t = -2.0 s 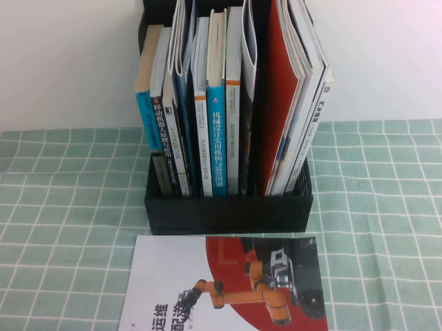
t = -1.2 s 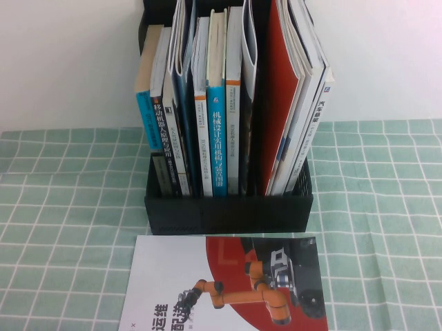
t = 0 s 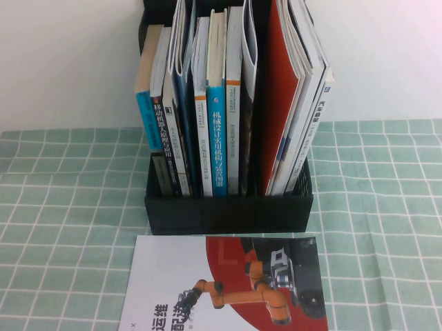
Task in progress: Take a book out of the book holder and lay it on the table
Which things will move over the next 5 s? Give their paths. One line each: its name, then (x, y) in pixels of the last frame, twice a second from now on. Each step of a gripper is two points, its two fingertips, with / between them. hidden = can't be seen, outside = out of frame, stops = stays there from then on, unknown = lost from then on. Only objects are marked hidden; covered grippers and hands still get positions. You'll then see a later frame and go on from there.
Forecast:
white book with teal back cover: (306, 107) (306, 107) (306, 107) (306, 107) (306, 107) (304, 107) (293, 106) (289, 105) (287, 105) (287, 103) (296, 99)
red booklet: (278, 97) (278, 97) (278, 97) (278, 97) (278, 97) (275, 97) (261, 100) (257, 100) stops
white booklets: (297, 97) (297, 97) (297, 97) (297, 97) (297, 97) (294, 97) (277, 98) (272, 98) stops
robot's left gripper: outside outside outside (11, 125)/(11, 125) (295, 108)/(296, 108) (394, 57)/(394, 57) (339, 47)/(339, 47) (319, 49)/(319, 49) (317, 49)/(317, 49) (312, 48)/(312, 48) (313, 47)/(313, 47)
robot's right gripper: outside outside outside outside outside (409, 140)/(417, 134) (377, 160)/(396, 146) (353, 132)/(371, 117) (281, 117)/(299, 103) (285, 119)/(303, 106) (291, 126)/(298, 121)

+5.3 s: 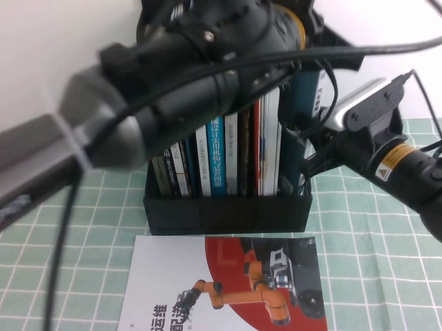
white book with teal back cover: (301, 97) (348, 47) (321, 67) (231, 208) (215, 246) (221, 252) (213, 219) (215, 233) (222, 275) (227, 301) (227, 301)
red booklet: (257, 100) (258, 100) (260, 100) (263, 98) (276, 98) (291, 98) stops
white booklets: (271, 98) (275, 98) (294, 97) (304, 95) (309, 96) (313, 97) stops
robot's left gripper: (323, 12)/(323, 12) outside outside (4, 100)/(4, 100) (5, 181)/(5, 181) (6, 173)/(6, 173) (7, 175)/(7, 175) (7, 175)/(7, 175) (7, 175)/(7, 175) (8, 177)/(8, 177) (0, 184)/(0, 184)
robot's right gripper: (302, 115)/(310, 110) outside outside (235, 194)/(236, 175) (200, 243)/(199, 229) (184, 235)/(183, 223) (177, 205)/(176, 194) (177, 235)/(176, 224) (177, 299)/(173, 270) (147, 277)/(144, 261) (355, 40)/(355, 40)

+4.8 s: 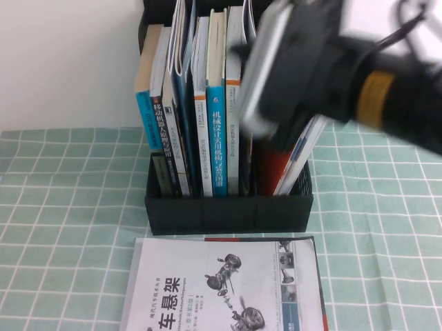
robot's left gripper: outside (74, 231)/(74, 231) (125, 292)/(125, 292) (124, 291)/(125, 291) (100, 297)/(100, 297) (20, 323)/(20, 323) outside outside stops
robot's right gripper: (234, 51)/(234, 51) (420, 241)/(420, 241) (431, 330)/(431, 330) outside outside outside outside outside outside outside outside

